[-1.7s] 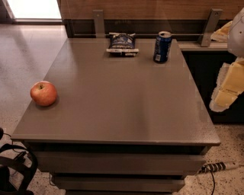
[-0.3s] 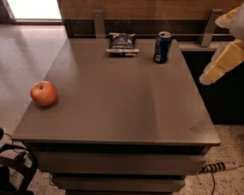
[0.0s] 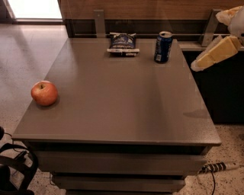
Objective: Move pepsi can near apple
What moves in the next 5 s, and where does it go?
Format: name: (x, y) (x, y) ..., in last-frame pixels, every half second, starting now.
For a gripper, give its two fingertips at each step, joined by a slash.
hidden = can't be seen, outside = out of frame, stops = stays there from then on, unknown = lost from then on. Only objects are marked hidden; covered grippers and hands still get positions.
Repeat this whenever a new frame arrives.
robot gripper with yellow fingers: (193, 67)/(217, 16) (191, 61)/(219, 12) (187, 51)/(218, 8) (181, 44)/(212, 9) (175, 42)/(204, 14) (168, 44)/(195, 21) (162, 48)/(188, 28) (157, 53)/(182, 34) (153, 55)/(177, 36) (150, 54)/(170, 37) (151, 49)/(158, 41)

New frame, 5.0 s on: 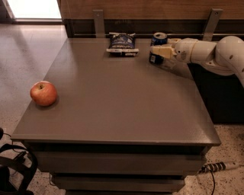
blue pepsi can: (158, 48) (156, 48) (155, 47) (155, 45) (147, 50) (134, 58) (119, 69) (103, 81) (87, 87) (76, 90) (73, 91)
robot gripper with yellow fingers: (151, 49)/(158, 41) (150, 49)/(157, 41) (149, 48)/(156, 40) (148, 47)/(155, 37) (140, 52)/(147, 41) (127, 61)/(134, 48) (111, 72)/(119, 58) (95, 84)/(102, 69) (79, 91)/(86, 76) (67, 94)/(74, 78) (64, 95)/(71, 79)

